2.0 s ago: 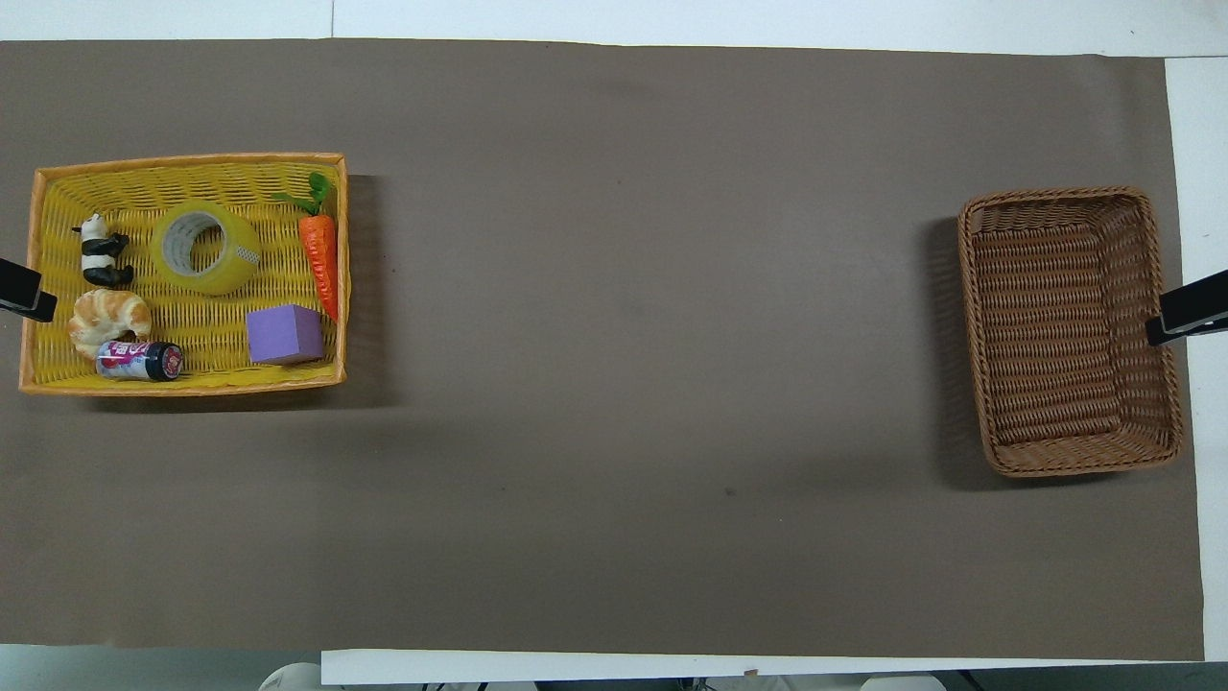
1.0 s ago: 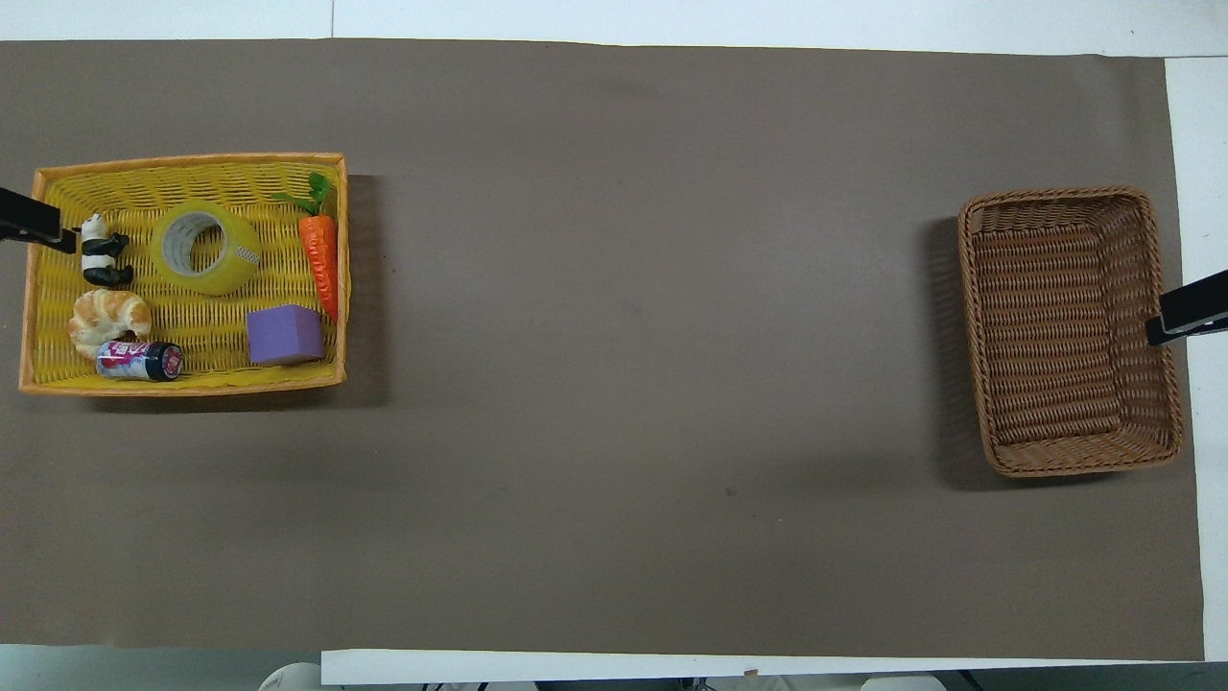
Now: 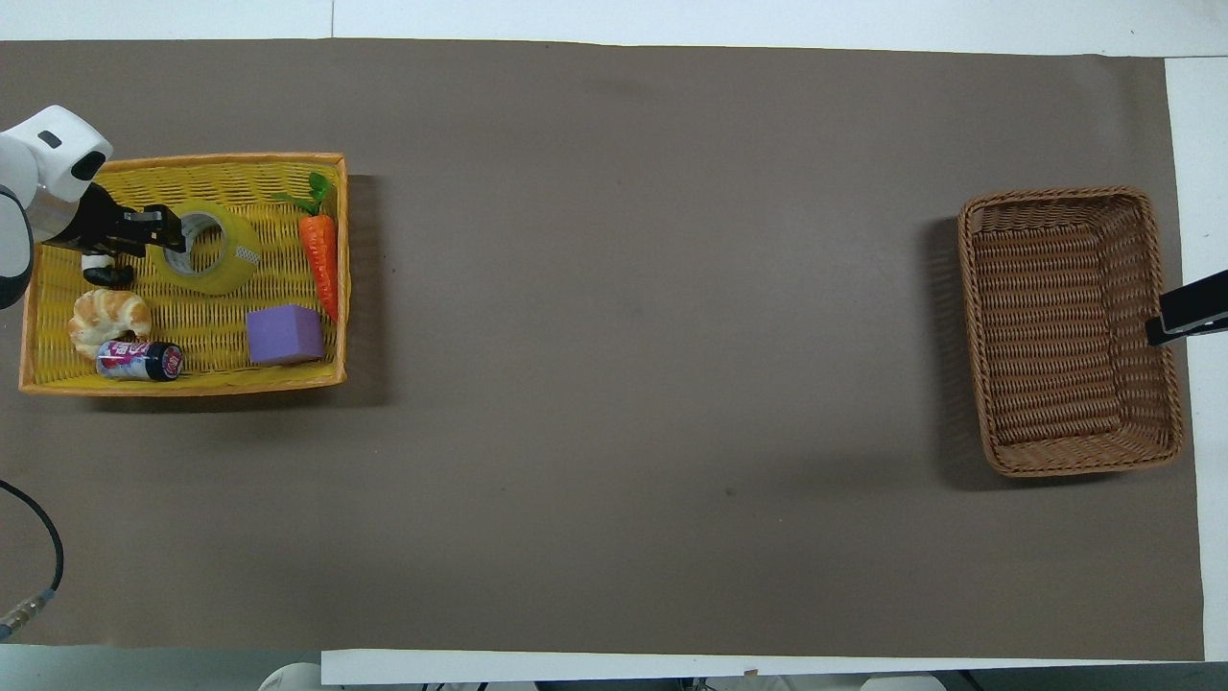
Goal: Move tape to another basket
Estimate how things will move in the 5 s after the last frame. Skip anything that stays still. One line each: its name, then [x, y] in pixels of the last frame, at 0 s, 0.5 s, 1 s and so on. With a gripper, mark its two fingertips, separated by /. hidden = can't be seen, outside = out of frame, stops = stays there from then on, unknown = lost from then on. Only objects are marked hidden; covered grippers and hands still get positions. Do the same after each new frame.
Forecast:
yellow tape roll: [205, 248] [204, 249] [204, 250] [299, 196] [478, 261] [509, 264] [543, 285] [579, 307] stops
robot's left gripper: [177, 243]/[138, 248] [194, 263]/[159, 268] [174, 257]/[158, 260] [269, 213]/[252, 219] [452, 281]/[435, 287] [481, 281]/[464, 288] [519, 303]/[502, 309] [547, 319]/[530, 324] stops
robot's right gripper: outside/[1156, 333] outside/[1156, 333] outside/[1156, 333] outside/[1156, 333] outside/[1156, 333] outside/[1156, 333] outside/[1156, 333] outside/[1164, 332] [1056, 288]/[998, 275] [754, 248]/[726, 210] [650, 284]/[622, 249]

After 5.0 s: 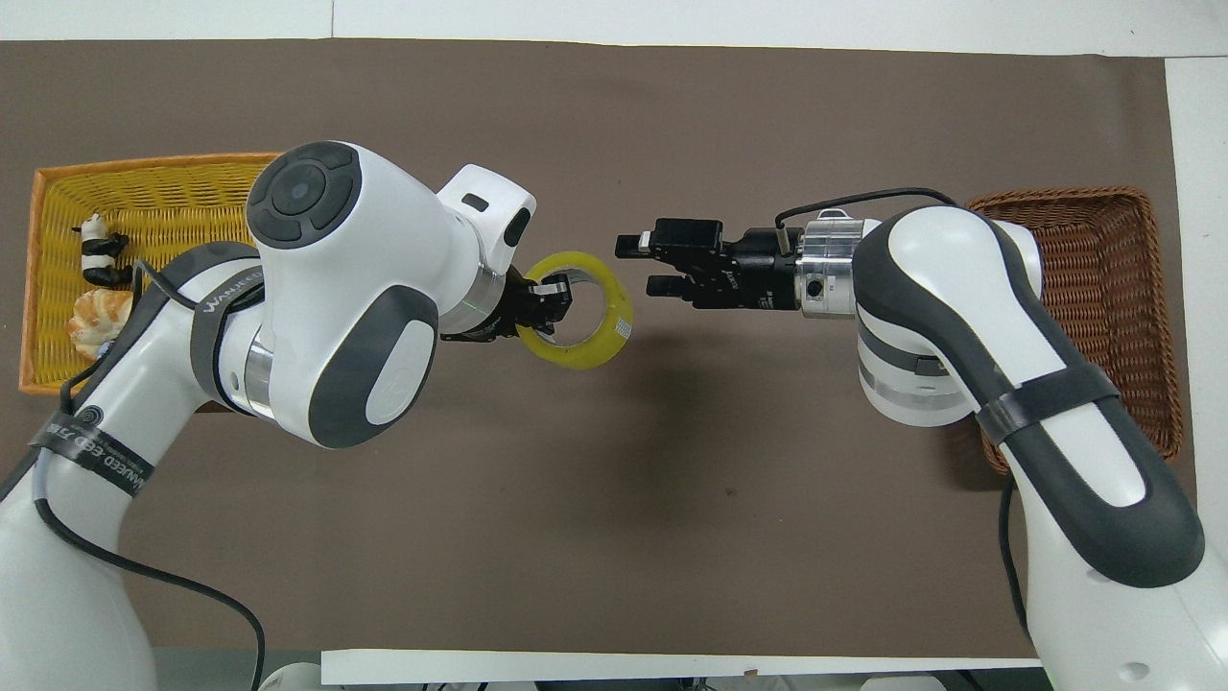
yellow tape roll: [574, 309] [573, 312] [573, 313] [575, 313] [633, 301] [836, 258] [1070, 316] [1059, 336] stops
robot's left gripper: [544, 323]/[527, 328] [543, 325]/[526, 331] [543, 328]/[526, 333] [545, 329]/[524, 336] [390, 237]/[309, 274] [118, 247]/[38, 273] [45, 260]/outside [20, 257]/outside [29, 273]/outside [49, 271]/outside [64, 282]/outside
robot's right gripper: [650, 283]/[622, 248] [632, 310]/[601, 279] [613, 310]/[592, 290] [612, 310]/[593, 293] [631, 310]/[612, 294] [936, 262]/[927, 247] [1098, 314]/[1094, 309] [1086, 332]/[1081, 332] [1105, 322]/[1087, 326] [1181, 258]/[1118, 281] outside/[1157, 311]

